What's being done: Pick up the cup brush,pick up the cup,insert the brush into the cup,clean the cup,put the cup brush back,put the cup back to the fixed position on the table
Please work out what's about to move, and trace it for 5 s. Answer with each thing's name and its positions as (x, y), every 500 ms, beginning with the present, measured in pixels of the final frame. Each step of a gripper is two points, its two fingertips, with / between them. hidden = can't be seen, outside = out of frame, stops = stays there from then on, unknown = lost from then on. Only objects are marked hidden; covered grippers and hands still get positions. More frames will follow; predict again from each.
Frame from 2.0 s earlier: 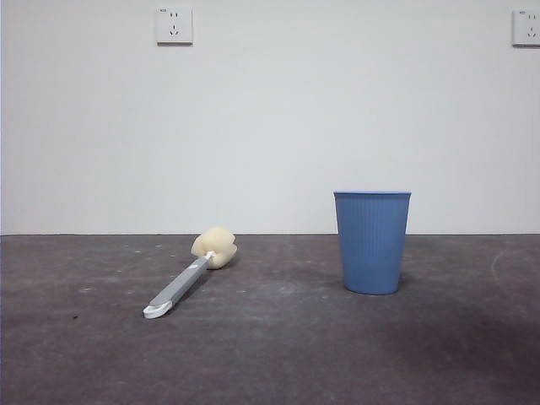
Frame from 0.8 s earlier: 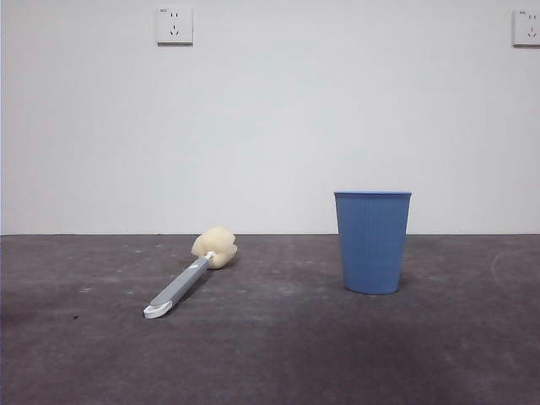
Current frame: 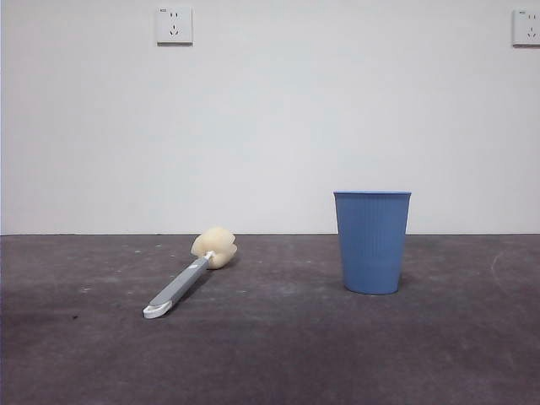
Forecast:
cup brush with grey handle and sponge head: (192, 271) (192, 271) (192, 271) (192, 271) (192, 271) (192, 263) (191, 235) (147, 97) (106, 52) (99, 56) (98, 59)
left gripper: outside outside (13, 139)/(76, 101) (110, 219)/(182, 214) (136, 273)/(209, 278) (132, 283)/(197, 292) (151, 255)/(175, 263) (98, 114)/(114, 119) (47, 69)/(61, 71) (35, 71)/(49, 73) (31, 74)/(44, 76)
right gripper: outside outside outside outside outside outside outside (418, 83)/(496, 143) (361, 204)/(443, 224) (343, 244)/(417, 253) (339, 237)/(405, 243)

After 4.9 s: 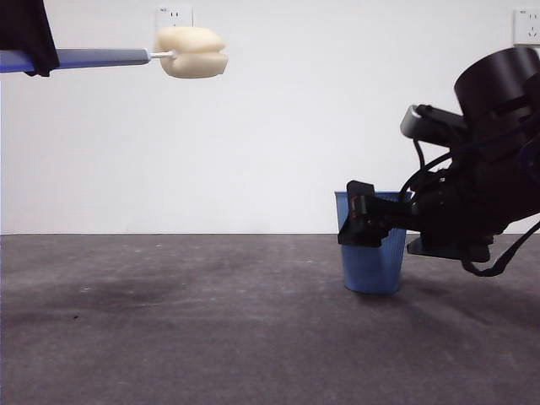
cup brush with grey handle and sponge head: (97, 57) (100, 64) (133, 105) (160, 152) (219, 168) (174, 171) (224, 175) (157, 137) (135, 126) (181, 249) (182, 269)
blue ribbed cup: (372, 241) (371, 217) (408, 189) (406, 180) (359, 173) (390, 175) (363, 170) (421, 144) (435, 74) (421, 49) (418, 48)
left gripper: (33, 73)/(46, 74) (25, 79)/(37, 81) (28, 118)/(38, 121) (47, 164)/(57, 167) (116, 174)/(126, 178) (44, 175)/(53, 178) (125, 186)/(134, 191) (59, 144)/(69, 147) (82, 139)/(99, 144) (144, 267)/(166, 278) (149, 291)/(175, 297)
right gripper: (339, 241)/(407, 249) (339, 226)/(400, 230) (397, 225)/(432, 206) (411, 224)/(427, 199) (379, 224)/(380, 194) (406, 224)/(405, 196) (381, 221)/(384, 192) (417, 187)/(442, 162) (407, 101)/(479, 79) (384, 52)/(467, 58) (380, 53)/(463, 60)

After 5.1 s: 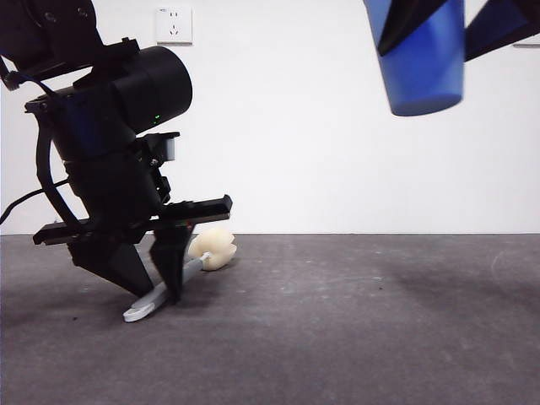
blue ribbed cup: (417, 48) (378, 158) (369, 236) (366, 239) stops
left gripper: (150, 296)/(177, 301) (135, 248)/(198, 240) (124, 137)/(184, 116) (120, 140)/(179, 120) (111, 147)/(164, 131) (102, 151)/(125, 146) (115, 127)/(123, 126) (105, 30)/(112, 28) outside outside outside
right gripper: (380, 53)/(462, 60) (343, 167)/(408, 172) (338, 244)/(396, 247) (338, 246)/(398, 247) (361, 209)/(431, 220) (420, 93)/(468, 133) (466, 89)/(473, 97) (466, 89)/(473, 97) (466, 89)/(473, 97) (466, 89)/(473, 97) (470, 92)/(478, 101)

